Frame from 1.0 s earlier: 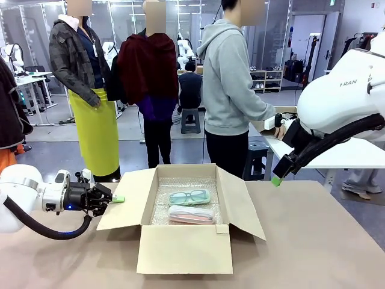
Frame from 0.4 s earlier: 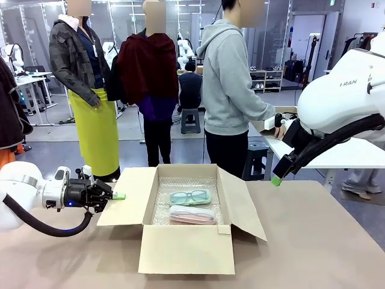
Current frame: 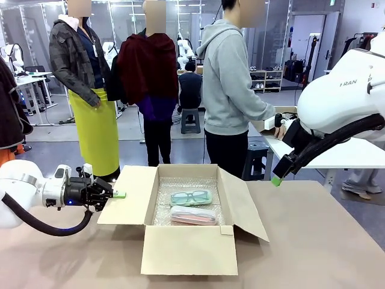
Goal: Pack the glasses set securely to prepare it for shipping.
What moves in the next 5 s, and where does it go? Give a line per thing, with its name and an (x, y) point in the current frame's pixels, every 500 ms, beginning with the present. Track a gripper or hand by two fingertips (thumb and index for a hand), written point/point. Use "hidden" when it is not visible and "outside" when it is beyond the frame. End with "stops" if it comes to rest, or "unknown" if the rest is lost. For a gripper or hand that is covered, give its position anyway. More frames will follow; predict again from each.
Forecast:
cardboard box with glasses set: (188, 207) (188, 207) (173, 210) (138, 205) (106, 207) (94, 209) (90, 210) stops
green case with glasses: (191, 198) (191, 198) (179, 199) (145, 197) (115, 196) (105, 198) (100, 199) stops
pink glasses case: (194, 216) (194, 216) (179, 218) (143, 214) (112, 213) (100, 216) (95, 217) stops
empty bubble-wrap-lined cardboard box: (280, 120) (280, 120) (280, 120) (280, 120) (279, 120) (274, 124) (269, 116) (261, 111) (250, 124) (220, 150) (201, 166)
hand on the left: (285, 129)/(280, 138) (285, 129)/(280, 138) (285, 129)/(280, 138) (285, 129)/(280, 138) (283, 130)/(279, 139) (271, 126)/(271, 135) (257, 114)/(261, 121) (232, 112)/(239, 118) (195, 136)/(202, 143) (188, 122)/(181, 126) (170, 136)/(165, 138)
hand on the right: outside outside outside outside outside (263, 110)/(271, 111) (266, 101)/(274, 102) (267, 97)/(274, 99) (261, 112)/(266, 115) (240, 135)/(245, 136) (223, 142)/(229, 144)
robot's left gripper: (125, 198)/(125, 199) (125, 199)/(125, 200) (107, 201)/(107, 202) (70, 198)/(70, 199) (37, 202)/(37, 203) (16, 200)/(17, 206) (16, 193)/(18, 207) (8, 188)/(11, 206) outside (36, 134)/(33, 143) (76, 160)/(72, 156)

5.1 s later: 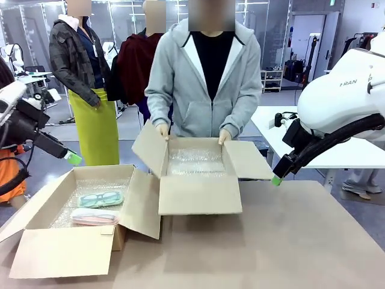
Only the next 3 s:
empty bubble-wrap-lined cardboard box: (197, 169) (190, 197) stops
hand on the left: (167, 139)/(161, 140) (157, 164)/(150, 166) (157, 164)/(150, 165) (156, 163)/(150, 166) (151, 163)/(147, 167) (174, 160)/(169, 164) (172, 160)/(167, 164)
hand on the right: (220, 143)/(226, 145) (221, 164)/(228, 165) (221, 165)/(228, 166) (230, 160)/(225, 168) (238, 152)/(239, 157) (232, 154)/(232, 159) (233, 150)/(232, 155)
robot's left gripper: (78, 165)/(74, 158) (73, 172)/(66, 161) (75, 171)/(70, 160) stops

